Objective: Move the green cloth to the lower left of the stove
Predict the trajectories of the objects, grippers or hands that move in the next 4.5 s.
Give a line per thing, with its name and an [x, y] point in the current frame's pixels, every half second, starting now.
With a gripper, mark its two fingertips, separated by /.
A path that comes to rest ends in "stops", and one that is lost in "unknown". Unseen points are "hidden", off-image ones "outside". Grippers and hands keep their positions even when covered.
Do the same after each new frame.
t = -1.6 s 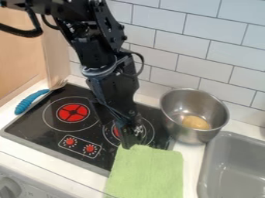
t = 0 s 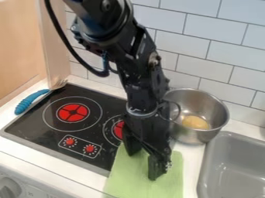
green cloth: [147, 174] [143, 171] [127, 160] [104, 145] [89, 132] [73, 121] [48, 119] [38, 121] [36, 119] [35, 120]
fork with blue handle: [39, 95] [39, 95] [39, 95] [39, 95] [39, 95] [39, 95] [37, 95] [33, 93] stops
black robot gripper: [131, 154]/[152, 179] [128, 152]/[148, 176] [111, 143]/[131, 164] [87, 131]/[108, 147] [71, 120]/[93, 134] [54, 111]/[76, 122] [27, 111]/[51, 120] [15, 111]/[41, 120] [12, 103]/[39, 112] [12, 86]/[40, 96]

